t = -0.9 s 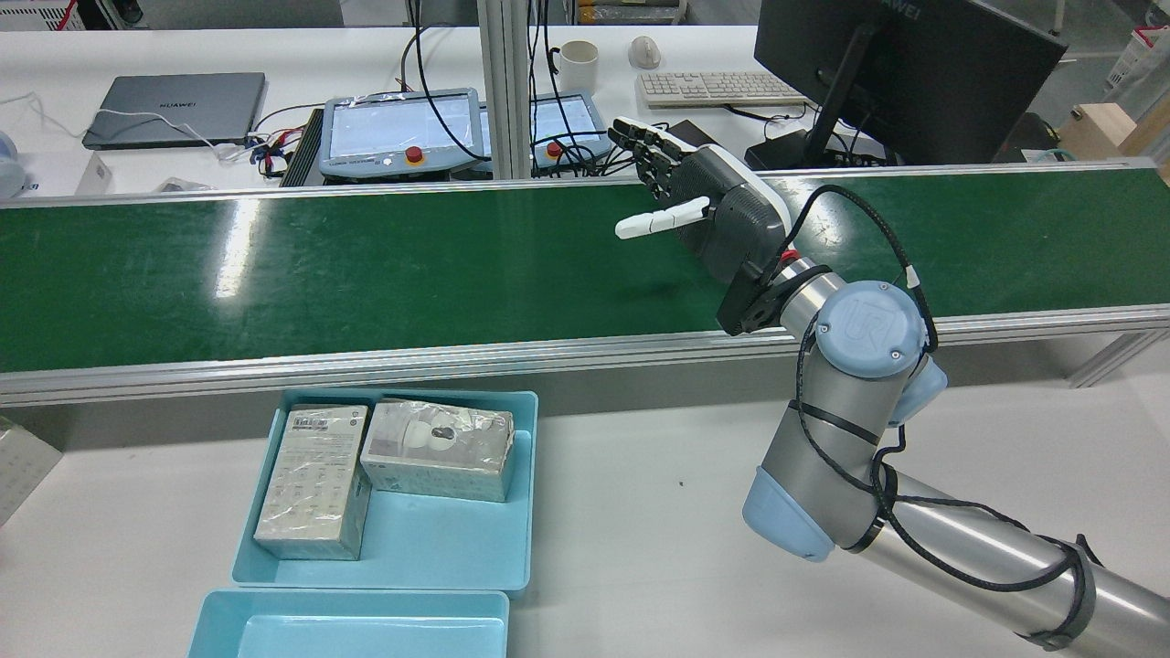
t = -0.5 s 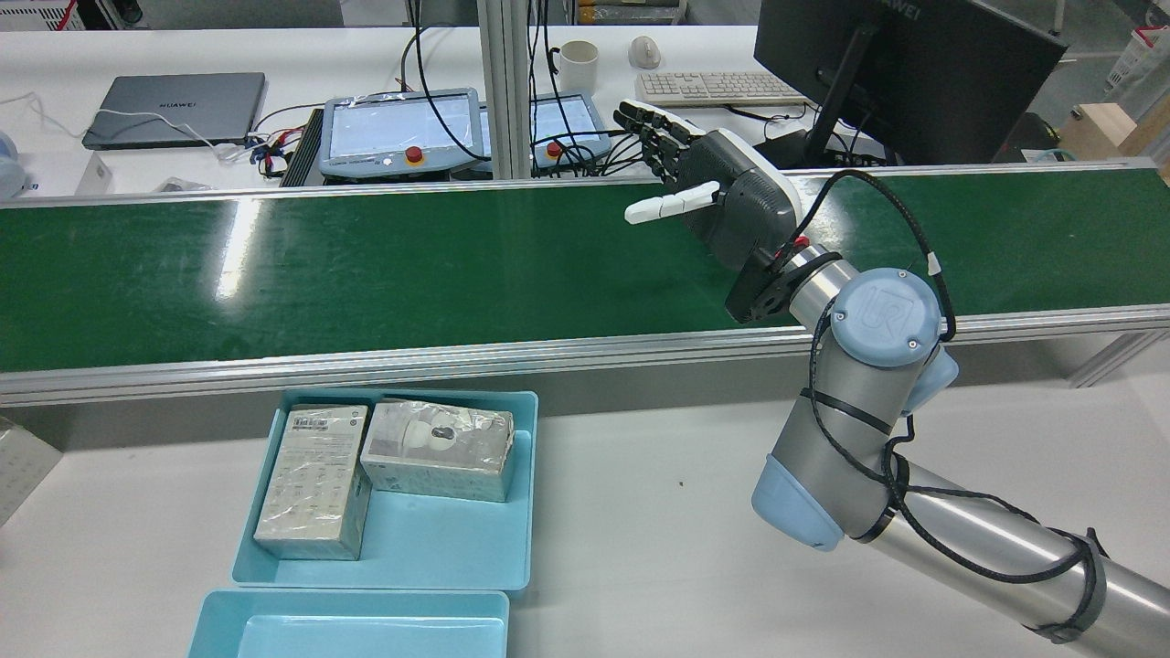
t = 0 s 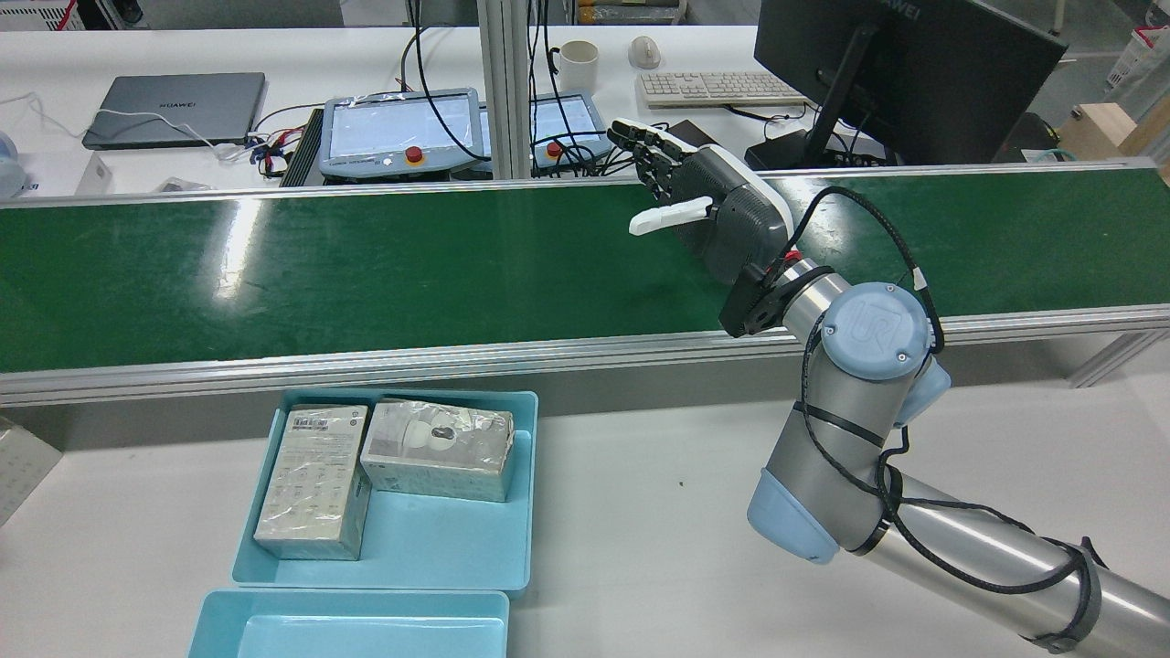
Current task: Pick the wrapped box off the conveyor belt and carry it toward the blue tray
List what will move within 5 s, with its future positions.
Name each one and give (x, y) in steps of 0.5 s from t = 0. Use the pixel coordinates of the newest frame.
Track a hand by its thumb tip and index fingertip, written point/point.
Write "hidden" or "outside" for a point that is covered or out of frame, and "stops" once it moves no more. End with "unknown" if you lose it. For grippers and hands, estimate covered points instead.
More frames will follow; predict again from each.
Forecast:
white plastic-wrapped box: hidden (2, 261) (9, 246) (25, 232) (53, 227) (101, 225) (151, 223) (202, 221) (253, 218) (304, 216) (351, 214)
black and white robot hand: (633, 227)/(614, 122) (625, 228)/(612, 124) (628, 219)/(616, 116) (629, 219)/(618, 119) (638, 225)/(633, 132) (644, 225)/(640, 130) (645, 223)/(640, 128) (646, 218)/(645, 124) (636, 220)/(633, 124) (629, 224)/(624, 126) (624, 227)/(619, 130)

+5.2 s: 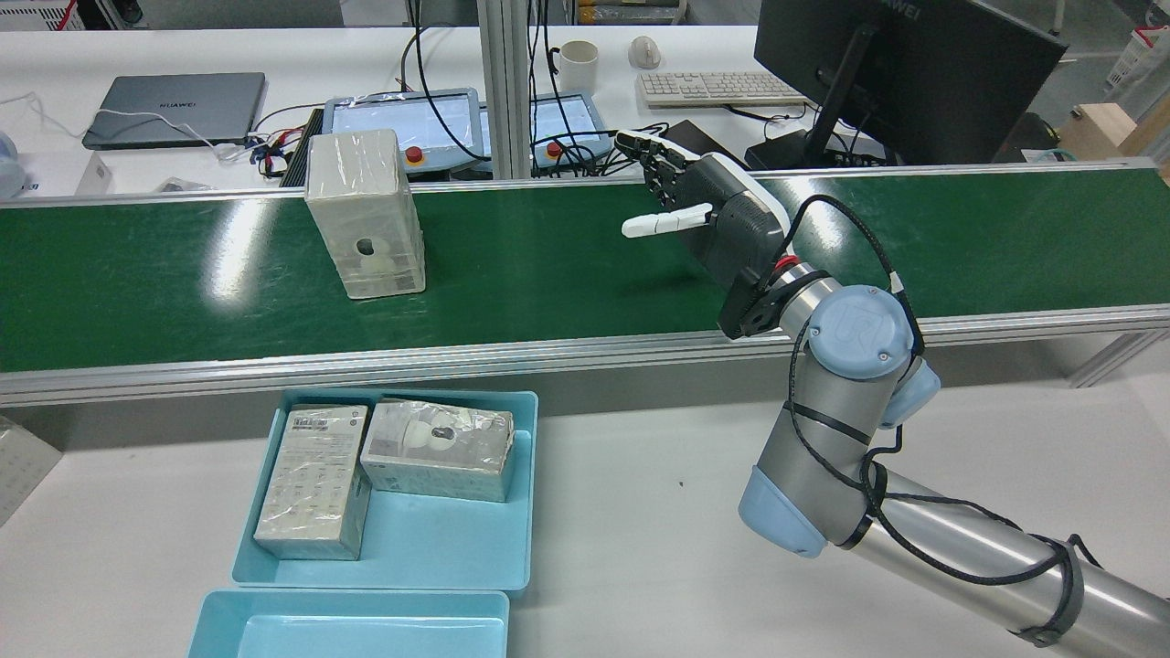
white plastic-wrapped box: (366, 214) (414, 212) (462, 210) (512, 208) (561, 206) (606, 205) (627, 202) (564, 188) (371, 274) (287, 366) (253, 453)
black and white robot hand: (623, 228)/(618, 132) (624, 231)/(618, 133) (625, 233)/(618, 134) (625, 234)/(619, 136) (623, 236)/(618, 141) (623, 236)/(618, 143) (619, 246)/(622, 152) (570, 239)/(560, 124) (389, 330)/(365, 202) (315, 421)/(277, 293) (268, 463)/(242, 347)

